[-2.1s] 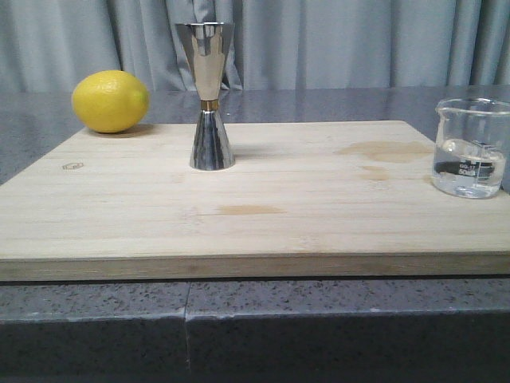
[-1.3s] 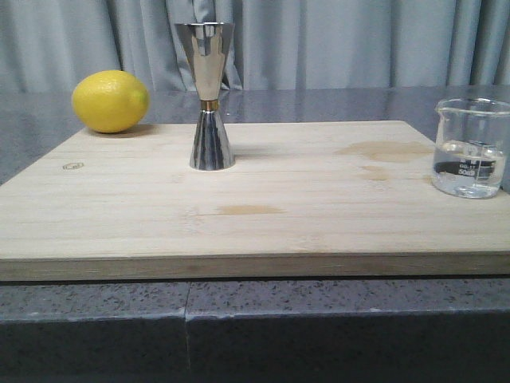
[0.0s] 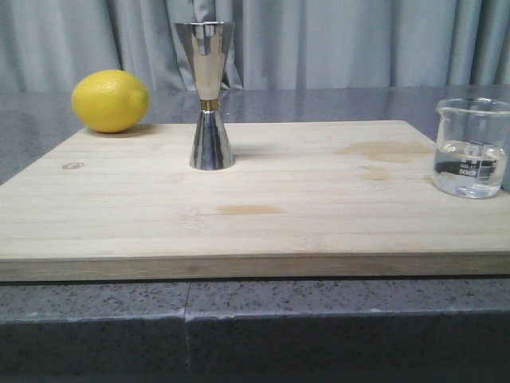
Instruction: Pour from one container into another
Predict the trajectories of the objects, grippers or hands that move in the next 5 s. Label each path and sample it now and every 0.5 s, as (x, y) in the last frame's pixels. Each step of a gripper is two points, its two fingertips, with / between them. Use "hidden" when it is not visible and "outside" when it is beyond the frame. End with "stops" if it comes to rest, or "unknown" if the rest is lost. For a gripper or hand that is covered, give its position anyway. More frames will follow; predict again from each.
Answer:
robot's left gripper: outside outside outside outside outside outside/(11, 6) (68, 84)/(114, 91) (164, 109)/(201, 122) (185, 103)/(215, 106) (222, 113)/(249, 113) (231, 125)/(248, 127)

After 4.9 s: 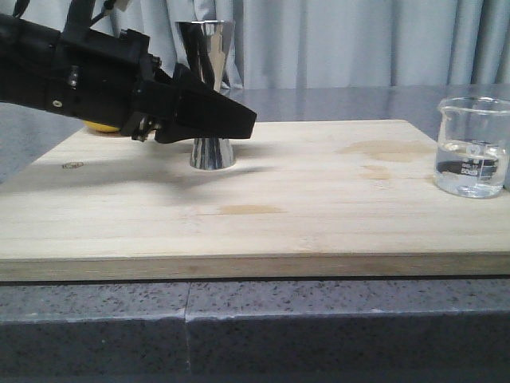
steel double-cone jigger: (209, 96) (210, 94) (217, 88) (227, 56) (233, 34) (233, 32) (233, 32) (233, 32) stops
small clear glass beaker: (473, 148) (473, 148) (473, 148) (473, 148) (473, 148) (473, 148) (473, 148) (480, 146) (484, 144) (472, 137) (435, 83)
robot's left gripper: (230, 125)/(250, 127) (237, 123)/(244, 123) (245, 115)/(251, 115) (259, 69)/(264, 68) (262, 55)/(267, 53) stops
robot's right gripper: outside outside outside outside outside (471, 157)/outside (443, 156)/(501, 132) (435, 159)/(493, 135) (445, 154)/(484, 138) (434, 154)/(470, 138) (401, 92)/(437, 78)

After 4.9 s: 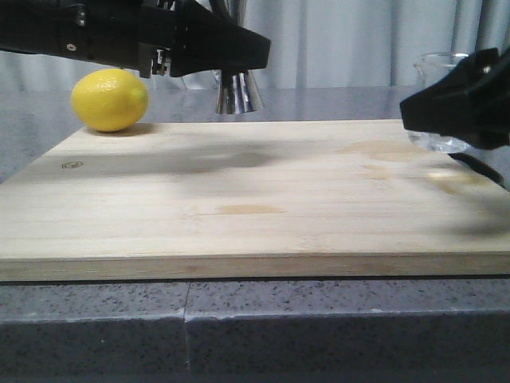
steel double-cone jigger: (233, 34) (235, 44) (241, 54) (244, 57) (243, 58) (243, 59) stops
small clear glass beaker: (442, 102) (404, 6) hidden hidden hidden hidden hidden hidden hidden hidden hidden
robot's left gripper: (262, 56)/(267, 55) (265, 65)/(269, 64) (275, 76)/(278, 74) (276, 76)/(279, 74) (276, 76)/(279, 75) stops
robot's right gripper: (411, 112)/(447, 98) (375, 6)/outside outside outside outside outside outside outside outside outside outside

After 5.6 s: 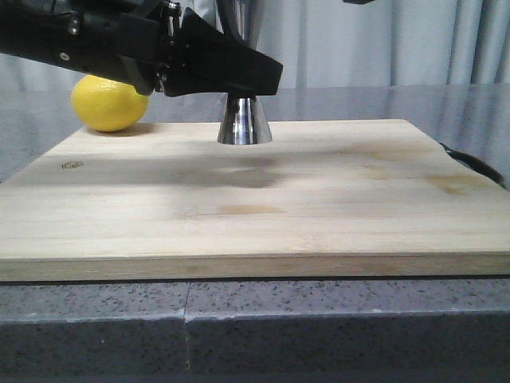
small clear glass beaker: hidden hidden hidden hidden hidden hidden hidden (417, 34) (400, 78) (375, 103) (364, 107)
robot's right gripper: outside outside outside outside outside outside outside (385, 7)/outside (371, 87)/(402, 79) (343, 113)/(372, 105) (333, 115)/(361, 106)

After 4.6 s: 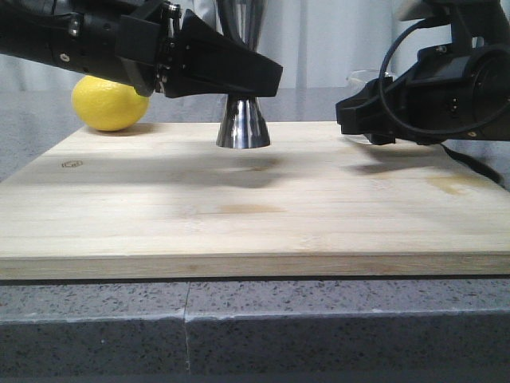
steel double-cone jigger: (242, 66) (242, 65) (242, 65) (242, 65) (237, 64) (202, 53) (191, 60) (188, 71) (184, 81) (183, 93) (181, 101)
small clear glass beaker: (371, 107) (363, 107) (358, 108) stops
robot's left gripper: (275, 82)/(278, 81) (275, 82)/(278, 81) (275, 81)/(278, 80) (275, 81)/(278, 80) (275, 81)/(278, 80) (234, 74)/(236, 73) (222, 80)/(224, 81) (219, 91)/(221, 92) (216, 96)/(219, 98) (213, 116)/(215, 118) (213, 119)/(215, 122)
robot's right gripper: (341, 115)/(370, 107) (331, 116)/(359, 106) (328, 115)/(360, 103) (322, 110)/(366, 94) (329, 14)/outside outside outside outside stops

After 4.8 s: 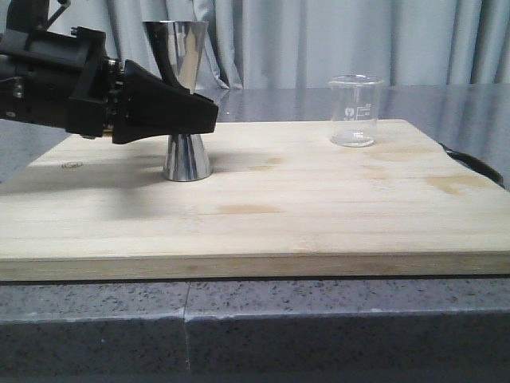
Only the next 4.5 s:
robot's left gripper: (213, 117)/(215, 119) (213, 122)/(215, 124) (212, 122)/(214, 125) (211, 124)/(215, 131) (193, 126)/(199, 131) (128, 100)/(128, 101) outside outside stops

